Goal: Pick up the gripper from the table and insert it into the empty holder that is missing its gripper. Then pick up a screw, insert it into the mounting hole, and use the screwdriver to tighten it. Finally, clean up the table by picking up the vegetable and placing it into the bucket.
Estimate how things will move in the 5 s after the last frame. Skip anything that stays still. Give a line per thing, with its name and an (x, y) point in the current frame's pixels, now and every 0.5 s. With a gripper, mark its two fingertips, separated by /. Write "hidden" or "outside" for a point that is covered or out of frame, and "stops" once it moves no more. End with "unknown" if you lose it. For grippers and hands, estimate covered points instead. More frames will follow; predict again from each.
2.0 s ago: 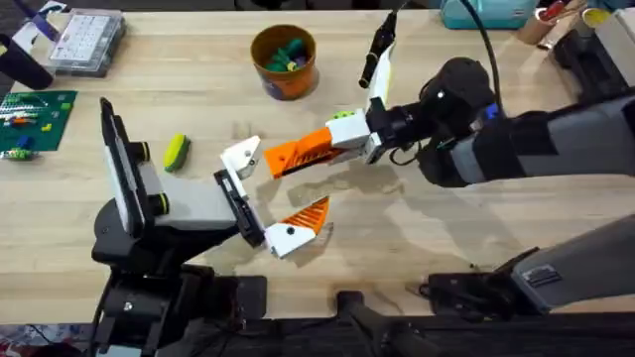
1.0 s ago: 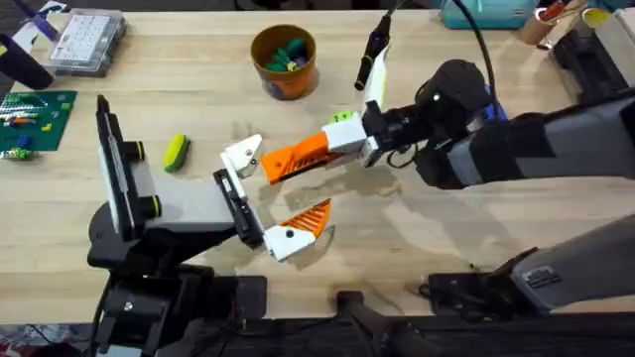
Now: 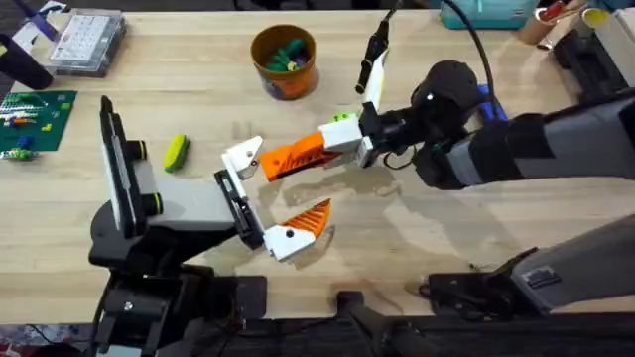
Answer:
orange gripper finger: (286, 161) (283, 159) (281, 158) (277, 157) (273, 156) (269, 155) (263, 152) stops
robot's left gripper: (300, 152)/(330, 200) (300, 152)/(330, 200) (300, 152)/(330, 200) (300, 152)/(330, 200) (300, 152)/(330, 200) (298, 149)/(328, 196) (296, 149)/(328, 195) (291, 144)/(324, 187) (295, 147)/(327, 193) stops
robot's right gripper: (295, 157)/(295, 157) (290, 157)/(290, 157) (288, 155)/(288, 155) (286, 154)/(286, 154) (283, 155)/(283, 155) (273, 149)/(273, 149) (269, 149)/(269, 149) (257, 146)/(257, 146) (262, 148)/(262, 148) stops

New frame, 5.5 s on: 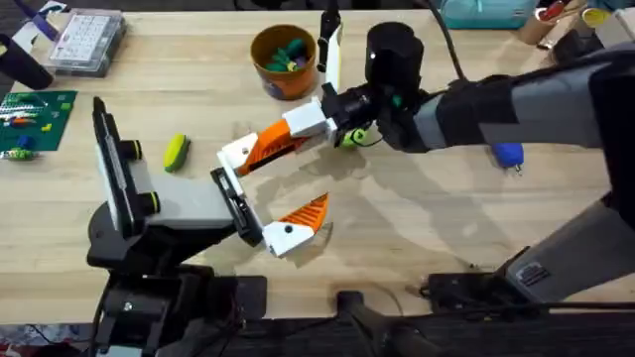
robot's right gripper: (264, 146)/(264, 146) (263, 147)/(263, 147) (262, 146)/(262, 146) (251, 128)/(263, 149) (269, 111)/(278, 136) (292, 133)/(298, 156) (286, 134)/(291, 159) (285, 146)/(287, 154) (285, 151)/(285, 151) stops

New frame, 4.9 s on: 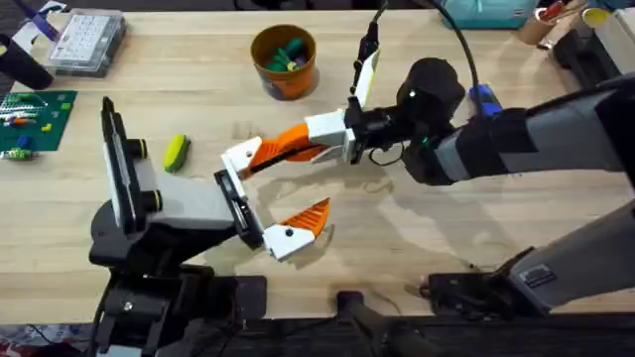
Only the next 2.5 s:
robot's right gripper: (281, 148)/(281, 148) (281, 148)/(281, 148) (277, 138)/(283, 157) (278, 128)/(286, 156) (308, 52)/(312, 85) (320, 23)/(342, 53)

